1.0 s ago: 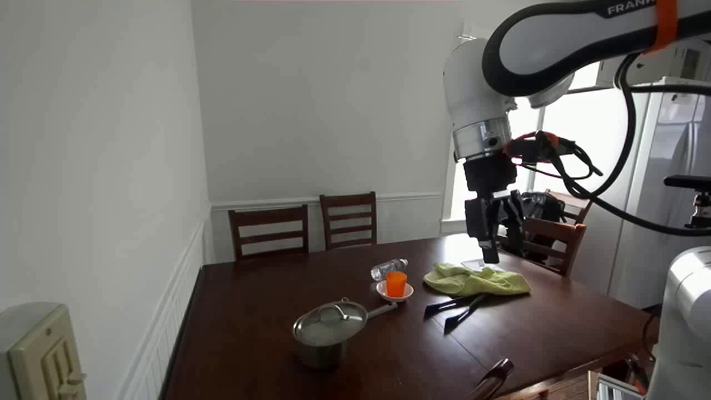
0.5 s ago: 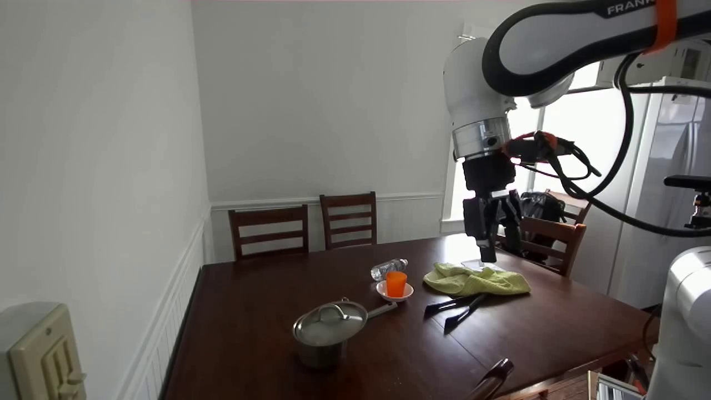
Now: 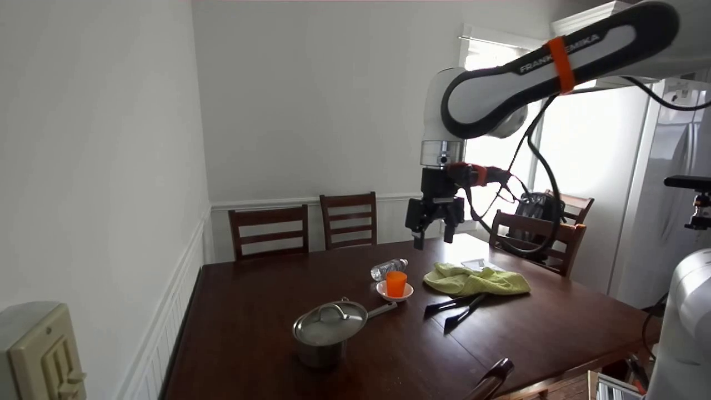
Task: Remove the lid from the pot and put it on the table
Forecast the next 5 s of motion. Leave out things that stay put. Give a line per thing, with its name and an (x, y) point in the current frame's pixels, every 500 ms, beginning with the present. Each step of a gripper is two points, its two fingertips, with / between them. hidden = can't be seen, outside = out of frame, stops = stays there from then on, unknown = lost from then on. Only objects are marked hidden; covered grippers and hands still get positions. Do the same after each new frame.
steel pot lid: (330, 323) (330, 323) (330, 323) (330, 323) (330, 323) (330, 323) (337, 318) (356, 305) (375, 291) (416, 306) (456, 329)
gripper: (447, 242)/(420, 247) (411, 242)/(387, 252) (409, 240)/(388, 251) (380, 255)/(368, 272) (340, 278)/(331, 298) (335, 294)/(325, 313) (334, 306)/(330, 315) (331, 308)/(330, 311) (363, 275)/(361, 278) (432, 290)/(430, 292) (456, 314)/(452, 315)

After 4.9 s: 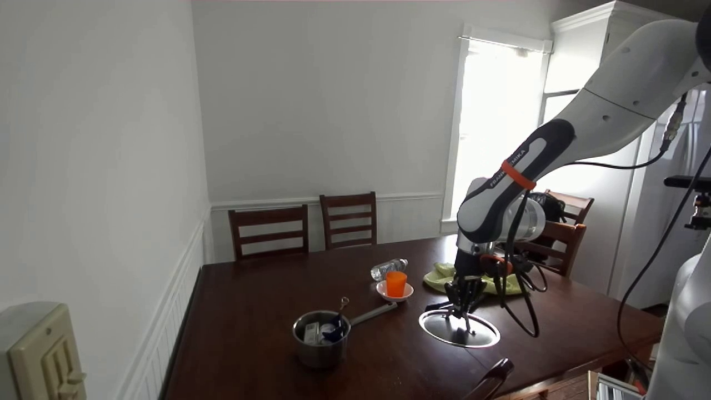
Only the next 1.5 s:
steel pot lid: (459, 328) (435, 336) (412, 344) (399, 352)
gripper: (460, 316)/(457, 317) (428, 323)/(424, 324) (411, 330)/(407, 331) (401, 339)/(396, 340)

